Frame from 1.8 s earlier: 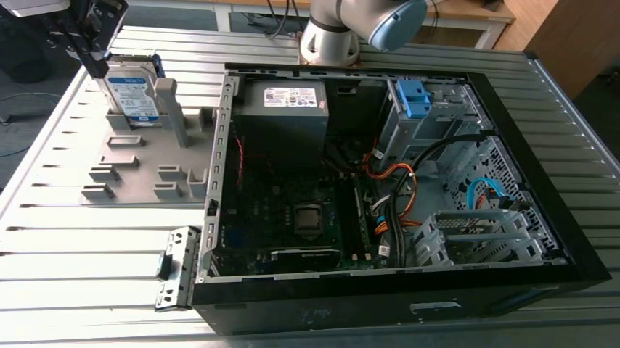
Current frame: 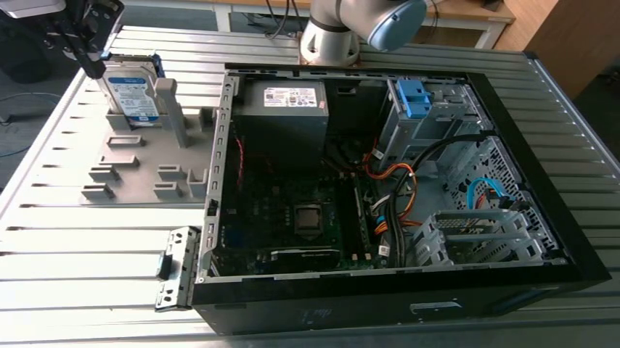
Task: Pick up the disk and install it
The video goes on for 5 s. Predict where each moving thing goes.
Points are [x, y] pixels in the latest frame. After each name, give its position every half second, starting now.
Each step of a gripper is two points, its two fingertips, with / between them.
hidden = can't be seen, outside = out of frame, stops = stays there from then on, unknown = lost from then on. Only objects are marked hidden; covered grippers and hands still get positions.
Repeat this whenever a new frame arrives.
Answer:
gripper: [99, 74]/[99, 74] [99, 74]/[98, 74] [98, 73]/[97, 73] [100, 70]/[99, 70] [105, 65]/[104, 65] [107, 66]/[106, 66] [107, 65]/[107, 65] [108, 63]/[107, 63] stops

